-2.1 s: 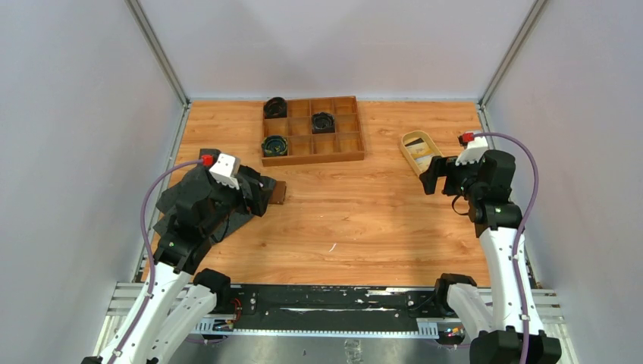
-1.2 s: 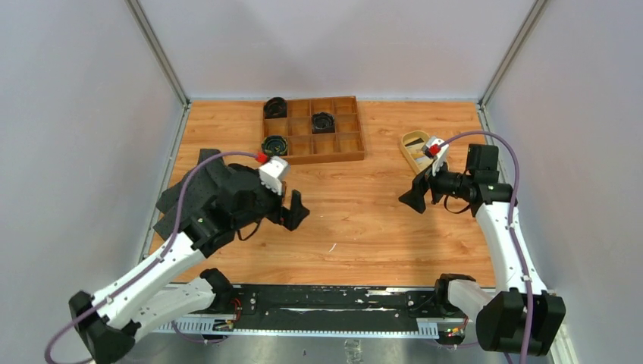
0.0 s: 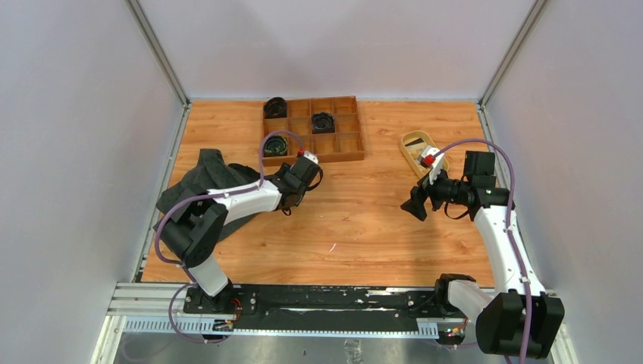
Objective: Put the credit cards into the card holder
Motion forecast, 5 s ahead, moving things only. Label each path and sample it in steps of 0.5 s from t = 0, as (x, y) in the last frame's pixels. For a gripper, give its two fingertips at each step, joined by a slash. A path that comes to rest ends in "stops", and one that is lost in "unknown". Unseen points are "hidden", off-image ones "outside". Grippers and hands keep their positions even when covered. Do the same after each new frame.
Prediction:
brown leather card holder: hidden hidden hidden hidden (311, 214) (334, 221) (346, 225) (345, 223) (346, 228) stops
robot's left gripper: (277, 187)/(290, 193) (279, 186)/(288, 191) (277, 188)/(283, 190) (282, 193)/(282, 193) (309, 210)/(309, 210) (333, 217)/(333, 217) (345, 222)/(345, 222) (348, 216)/(348, 216) (349, 222)/(356, 231) (323, 214)/(341, 227) (301, 227)/(319, 232)
robot's right gripper: (401, 206)/(416, 185) (401, 206)/(416, 185) (401, 207)/(416, 185) (401, 207)/(415, 186) (393, 212)/(405, 191) (384, 216)/(391, 197) (371, 229)/(373, 205) (380, 216)/(388, 194) (383, 214)/(393, 194) (370, 224)/(375, 205) (346, 232)/(351, 216)

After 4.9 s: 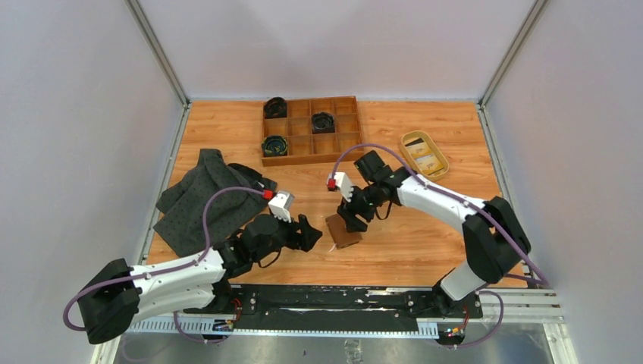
robot's left gripper: (303, 225)/(321, 231) (300, 229)/(318, 233) (300, 231)/(319, 234) (306, 236)/(324, 238) (308, 236)/(326, 238) (320, 233)/(338, 235) (328, 234)/(345, 234) (328, 237)/(343, 235) (330, 236)/(339, 235) (330, 237)/(335, 237) (325, 238)/(334, 238)
robot's right gripper: (348, 231)/(352, 215) (345, 234)/(350, 218) (345, 230)/(348, 222) (345, 227)/(346, 225) (348, 225)/(348, 223) (347, 226)/(347, 225) (345, 227)/(345, 225) (346, 226)/(346, 225) (351, 224)/(351, 223) (362, 225)/(362, 224) (365, 227)/(368, 221)

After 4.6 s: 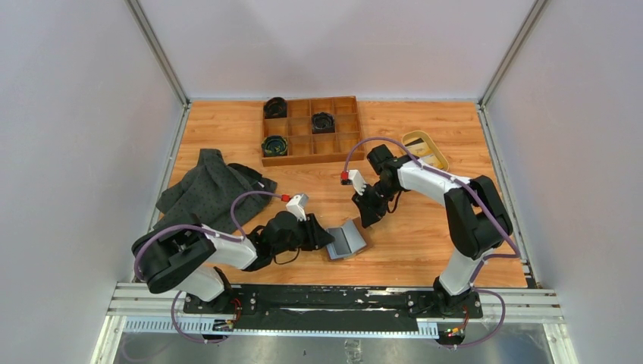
brown leather card holder: (347, 240) (347, 240) (348, 239) (352, 241) (349, 238) (344, 236) (341, 234) (340, 233) (335, 228) stops
robot's left gripper: (328, 237)/(334, 237) (325, 239)/(334, 239) (331, 235)/(338, 236) (338, 235)/(338, 235) (340, 215)/(341, 215) (335, 216)/(336, 217) (337, 219)/(340, 221) (336, 218)/(337, 218) (319, 213)/(325, 217) (311, 215)/(319, 219) (317, 215)/(324, 219)
robot's right gripper: (363, 226)/(364, 224) (365, 227)/(369, 219) (365, 226)/(369, 218) (363, 226)/(368, 216) (367, 215)/(372, 203) (361, 209)/(364, 198) (356, 213)/(361, 207) (356, 214)/(361, 208) (355, 226)/(354, 210) (347, 238)/(339, 220) (342, 238)/(336, 219)

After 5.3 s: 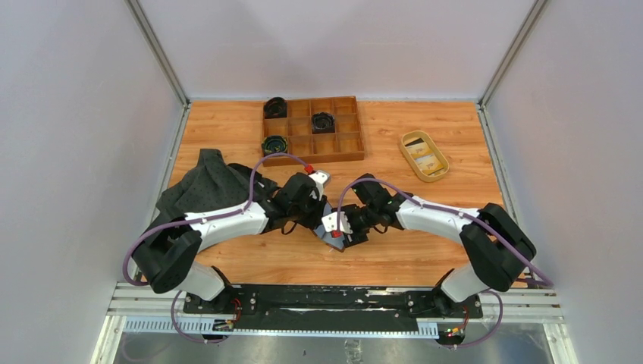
brown leather card holder: (331, 228) (330, 227) (330, 226) (329, 225) (329, 224) (329, 223) (331, 223) (338, 227) (345, 229) stops
robot's left gripper: (317, 217)/(323, 220) (320, 220)/(322, 221) (321, 224)/(323, 225) (320, 222)/(324, 224) (320, 222)/(328, 227) (318, 224)/(326, 228) (320, 226)/(326, 230) (326, 225)/(330, 230) (332, 226)/(334, 232) (329, 228)/(331, 233) (315, 218)/(323, 229)
robot's right gripper: (344, 241)/(336, 223) (343, 238)/(338, 224) (340, 232)/(338, 222) (335, 227)/(335, 218) (334, 222)/(335, 212) (332, 226)/(333, 211) (335, 223)/(339, 207) (348, 219)/(348, 199) (352, 221)/(349, 199) (348, 216)/(347, 208) (348, 214)/(348, 214)

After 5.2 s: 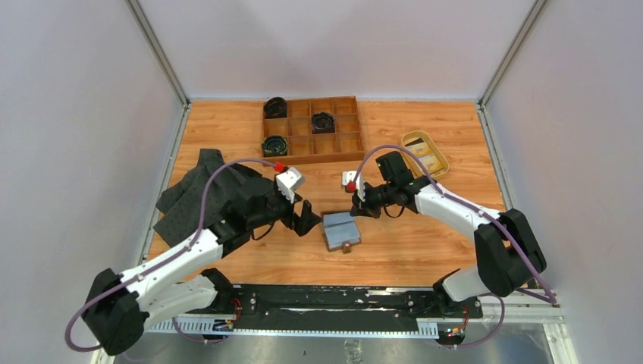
robot's left gripper: (303, 200)/(321, 218) (308, 227)/(321, 229) (317, 231)/(326, 229) (321, 231)/(332, 229) (323, 232)/(334, 230) (323, 232)/(334, 229) (323, 230)/(334, 228) (324, 229)/(334, 227) (323, 229)/(334, 227) (323, 229)/(333, 226) (323, 235)/(332, 232)

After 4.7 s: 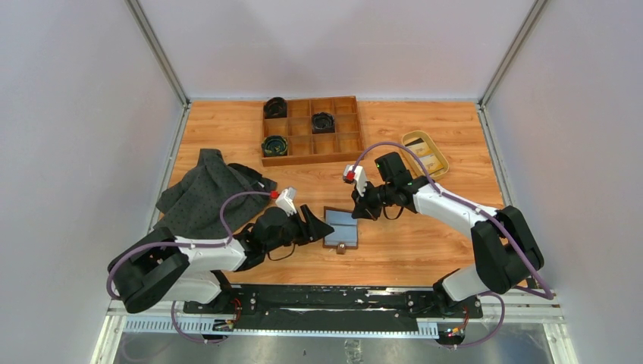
brown leather card holder: (341, 228) (341, 228) (341, 228) (341, 228) (341, 228) (342, 229) (344, 231) (347, 231) (348, 230) (351, 230) (357, 230)
robot's left gripper: (324, 231)/(333, 228) (325, 234)/(334, 231) (325, 233)/(332, 230) (324, 233)/(333, 231) (326, 234)/(333, 232) (329, 234)/(335, 232) (330, 231)/(337, 230) (331, 223)/(338, 222) (333, 224)/(339, 222) (337, 221)/(343, 219) (343, 219)/(347, 216)
robot's right gripper: (353, 215)/(353, 215) (353, 215)/(353, 215) (353, 215)/(353, 215) (353, 215)/(353, 215) (353, 215)/(353, 215) (353, 216)/(353, 216) (352, 218)/(352, 217) (351, 222)/(353, 216) (351, 226)/(354, 214) (349, 235)/(352, 210) (350, 235)/(353, 207)

